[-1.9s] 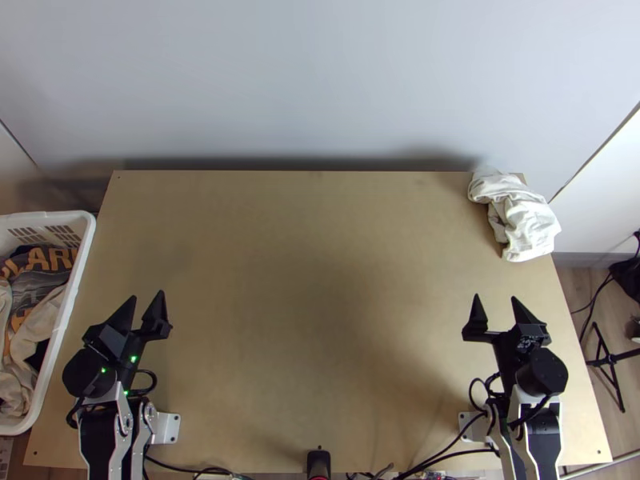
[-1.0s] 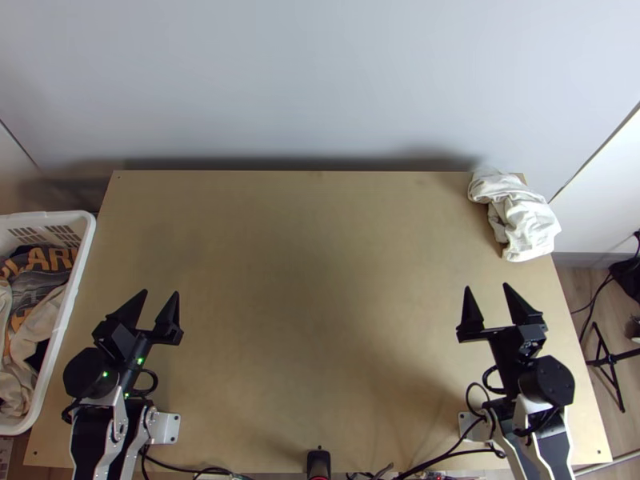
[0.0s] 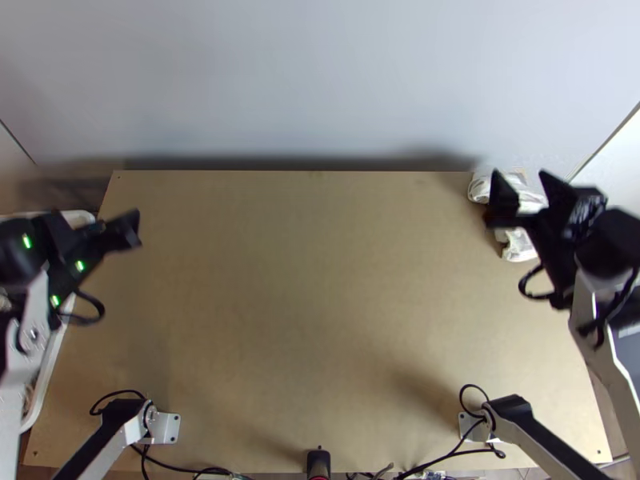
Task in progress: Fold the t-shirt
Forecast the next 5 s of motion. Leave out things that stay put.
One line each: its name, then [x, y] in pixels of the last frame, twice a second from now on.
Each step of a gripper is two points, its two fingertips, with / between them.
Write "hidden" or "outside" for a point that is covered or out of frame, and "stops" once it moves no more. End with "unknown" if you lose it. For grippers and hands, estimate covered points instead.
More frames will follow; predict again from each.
white t-shirt with orange print: [22, 315] [22, 315] [22, 315] [22, 315] [22, 315] [22, 315] [22, 315] [22, 315] [22, 314] [24, 303] [26, 290]
robot's left gripper: [105, 221]/[142, 211] [98, 161]/[136, 145] [73, 170]/[113, 156] [17, 186]/[57, 169] outside/[8, 217] outside/[5, 261] outside outside/[0, 277] outside outside outside
robot's right gripper: [489, 167]/[540, 167] [476, 119]/[525, 122] [465, 136]/[510, 141] [451, 150]/[495, 152] [439, 161]/[482, 161] [432, 171]/[474, 169] [433, 175]/[475, 172] [434, 180]/[477, 177] [440, 182]/[482, 179] [443, 182]/[486, 179] [448, 186]/[492, 184]

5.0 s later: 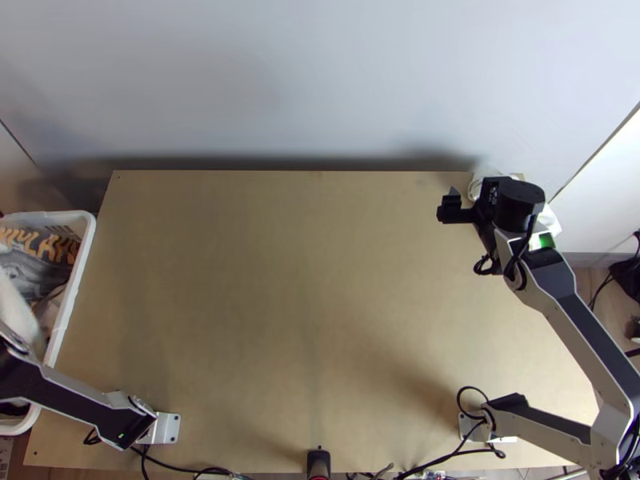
white t-shirt with orange print: [26, 290] [48, 288] [71, 285] [149, 294] [226, 306] [262, 317] [289, 328] [306, 334] stops
robot's left gripper: outside [24, 205]/[24, 205] [127, 212]/[127, 212] [238, 253]/[238, 253] [335, 303]/[335, 303] [409, 348]/[409, 348] [430, 351]/[441, 364] [403, 322]/[432, 353] [307, 231]/[342, 247] [212, 228]/[248, 233] [170, 233]/[204, 232]
robot's right gripper: [448, 186]/[492, 184] [452, 190]/[496, 187] [454, 197]/[499, 195] [465, 213]/[508, 214] [501, 210]/[546, 218] [539, 207]/[582, 223] [555, 202]/[597, 220] [531, 194]/[571, 208] [455, 184]/[494, 188] [368, 207]/[402, 199] [311, 219]/[341, 209]

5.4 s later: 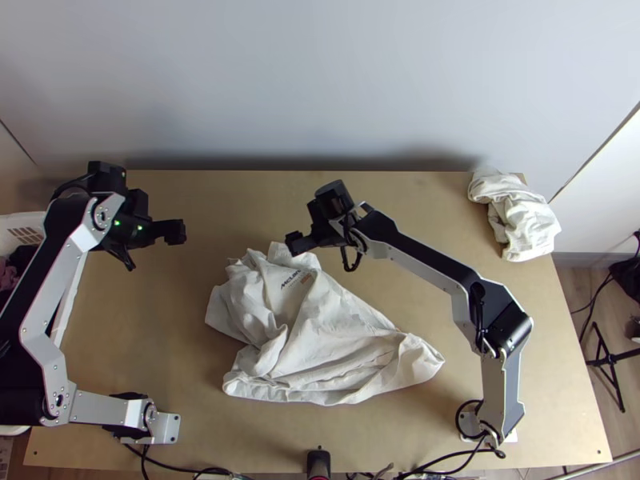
white t-shirt with orange print: [308, 334] [308, 334] [308, 334] [308, 334] [308, 334] [308, 333] [308, 333] [300, 307] [293, 276] [294, 269] [296, 266]
robot's left gripper: [154, 244]/[187, 240] [148, 250]/[181, 244] [147, 250]/[180, 244] [147, 251]/[180, 244] [145, 250]/[178, 245] [142, 250]/[175, 245] [137, 252]/[169, 245] [147, 256]/[180, 251] [163, 259]/[195, 256] [193, 276]/[224, 278] [206, 309]/[236, 315]
robot's right gripper: [282, 241]/[311, 230] [276, 255]/[304, 243] [277, 248]/[286, 243] [274, 227]/[275, 227] [276, 243]/[291, 233] [279, 256]/[294, 245] [281, 244]/[282, 243] [268, 174]/[268, 174] [278, 116]/[279, 116] [292, 96]/[292, 96] [292, 94]/[293, 94]

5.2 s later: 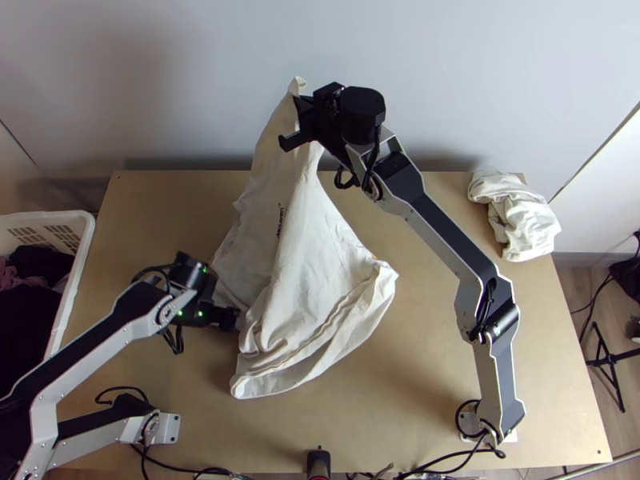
white t-shirt with orange print: [297, 265] [297, 264] [297, 260] [280, 245] [275, 229] [273, 229] [275, 237] [280, 232] stops
robot's left gripper: [210, 317]/[240, 324] [226, 323]/[233, 325] [206, 287]/[206, 287] [165, 218]/[165, 218] [181, 159]/[181, 159] [223, 140]/[223, 140] [248, 154]/[248, 154] [233, 205]/[263, 208] [233, 214]/[266, 223] [271, 258]/[299, 280] [309, 266]/[335, 289]
robot's right gripper: [293, 94]/[293, 94] [294, 88]/[294, 88] [300, 86]/[301, 86] [310, 78]/[311, 78] [325, 81]/[326, 80] [351, 150]/[352, 149] [378, 193]/[379, 193] [386, 142]/[387, 142] [382, 135]/[382, 134] [380, 131]/[381, 131] [385, 127]/[385, 127]

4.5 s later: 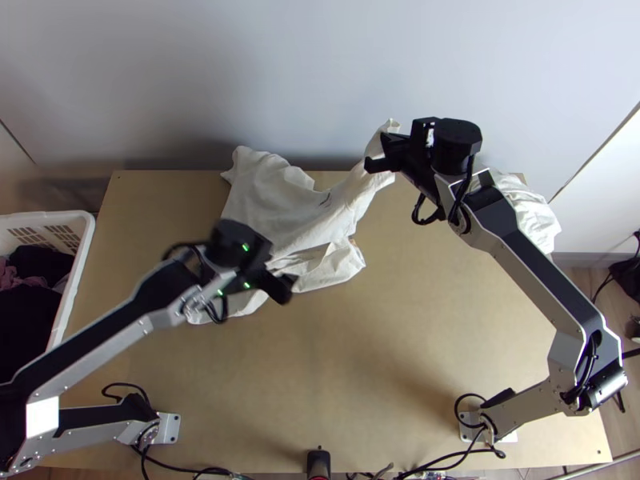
white t-shirt with orange print: [280, 229] [281, 228] [281, 226] [282, 225] [282, 220] [290, 208] [307, 206] [319, 248] [336, 310] [333, 299] [300, 293]
robot's left gripper: [271, 258]/[299, 280] [309, 266]/[335, 289] [305, 246]/[333, 263] [325, 260]/[327, 261] [322, 247]/[322, 247] [272, 178]/[272, 178] [127, 139]/[127, 139] [4, 180]/[4, 180] outside [59, 273]/[59, 273] [99, 257]/[99, 257]
robot's right gripper: [380, 131]/[381, 131] [385, 127]/[385, 127] [388, 122]/[389, 122] [391, 118]/[392, 118] [396, 120]/[396, 120] [404, 127]/[404, 127] [471, 116]/[471, 116] [608, 122]/[609, 122] outside [525, 88]/[526, 88] [382, 134]/[382, 134]

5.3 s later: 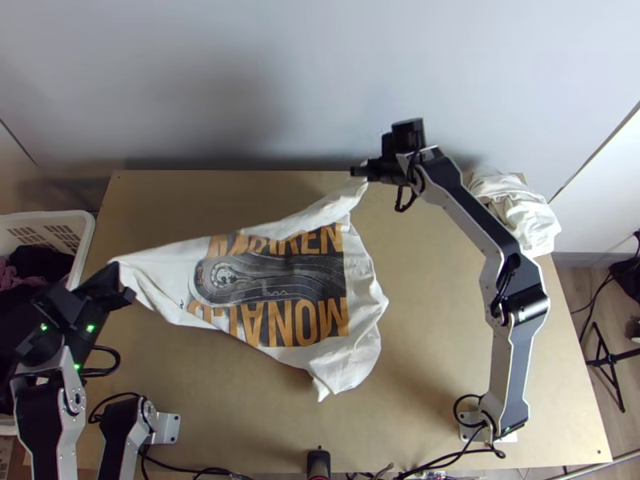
white t-shirt with orange print: [280, 290] [286, 294] [289, 298] [286, 299] [284, 299] [283, 300] [283, 300] [283, 300] [282, 298] [275, 276] [270, 256]
robot's left gripper: [121, 263]/[121, 263] [163, 298]/[196, 316] [115, 262]/[153, 272] [137, 262]/[162, 258] [140, 258]/[157, 242] [151, 261]/[163, 239] [158, 255]/[167, 229] [179, 263]/[186, 237] [179, 243]/[179, 243] [132, 198]/[132, 198] [111, 184]/[111, 184]
robot's right gripper: [363, 167]/[363, 167] [354, 176]/[355, 176] [361, 183]/[361, 183] [363, 202]/[363, 202] [357, 212]/[358, 211] [351, 218]/[351, 218] [348, 222]/[348, 222] [348, 224]/[348, 224] [349, 219]/[349, 219] [354, 206]/[354, 205] [436, 93]/[437, 93]

